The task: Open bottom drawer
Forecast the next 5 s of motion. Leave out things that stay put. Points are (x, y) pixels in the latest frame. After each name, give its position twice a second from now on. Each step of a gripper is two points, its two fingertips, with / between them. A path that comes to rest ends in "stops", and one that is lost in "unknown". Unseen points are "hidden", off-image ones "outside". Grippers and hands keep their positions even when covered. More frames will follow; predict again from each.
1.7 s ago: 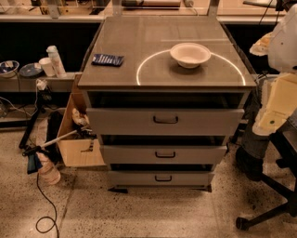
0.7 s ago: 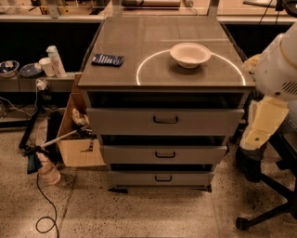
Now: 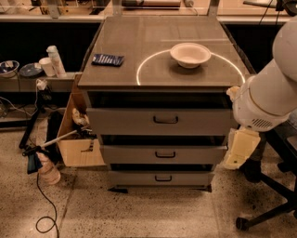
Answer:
robot gripper with yellow fingers: (228, 167)/(227, 92) (222, 179)/(219, 105) (213, 188)/(212, 116) (205, 187)/(204, 124) (202, 191)/(199, 132) (200, 197)/(197, 140) (197, 202)/(195, 147) (196, 206)/(193, 152) (196, 207)/(192, 153) (195, 209)/(191, 157) (194, 212)/(190, 160)

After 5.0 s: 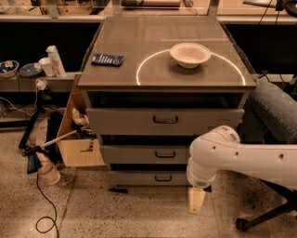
robot gripper with yellow fingers: (194, 212)/(190, 160) (187, 215)/(184, 165) (182, 215)/(179, 167) (179, 213)/(177, 166) (177, 209)/(178, 164) (180, 207)/(181, 163) (181, 205)/(182, 164) (182, 206)/(184, 166) (185, 212)/(187, 172) (185, 212)/(187, 174) (181, 208)/(183, 172)

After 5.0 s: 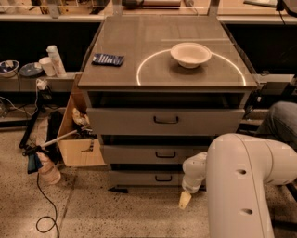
robot gripper with yellow fingers: (181, 208)/(183, 172) (179, 205)/(181, 170) (176, 202)/(178, 168) (177, 201)/(181, 169) (179, 200)/(185, 170) (179, 200)/(185, 170) (180, 200)/(185, 171) (178, 199)/(183, 170) (176, 197)/(181, 169) (179, 190)/(180, 177) (180, 187)/(180, 181)

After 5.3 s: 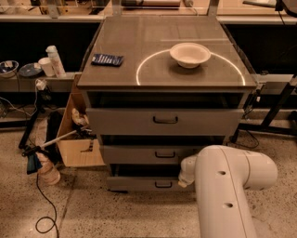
gray drawer with black handle: (161, 178) (161, 180) (161, 181) (161, 183) stops
robot gripper with yellow fingers: (181, 186)/(180, 182) (181, 188)/(181, 184) (183, 191)/(182, 187) (183, 195)/(183, 191) (184, 197)/(183, 192) (184, 198)/(183, 193) (185, 198)/(184, 194) (185, 199)/(184, 195) (185, 199)/(184, 195) (182, 206)/(186, 184) (181, 208)/(187, 179)

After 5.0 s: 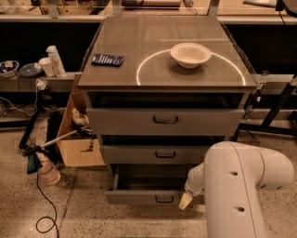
robot gripper with yellow fingers: (181, 208)/(187, 179) (181, 206)/(186, 177) (181, 205)/(186, 176) (182, 203)/(187, 175) (184, 200)/(187, 178) (185, 195)/(187, 182) (187, 190)/(187, 187) (187, 190)/(187, 187) (185, 189)/(185, 186) (182, 188)/(182, 184) (180, 188)/(180, 185)

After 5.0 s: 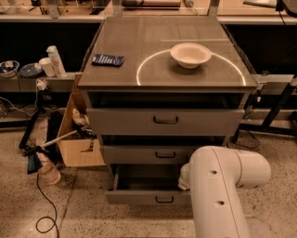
gray drawer with black handle: (161, 185) (161, 186) (161, 187) (162, 188) (162, 190) (162, 195) (162, 197) (162, 197) (162, 197) (163, 198) (163, 199)
robot gripper with yellow fingers: (180, 188)/(180, 185) (180, 190)/(179, 187) (181, 191)/(180, 188) (182, 193)/(181, 190) (184, 197)/(183, 193) (190, 208)/(189, 205) (192, 212)/(191, 209) (192, 212)/(191, 209) (191, 213)/(192, 206) (189, 215)/(193, 199) (188, 219)/(195, 188)

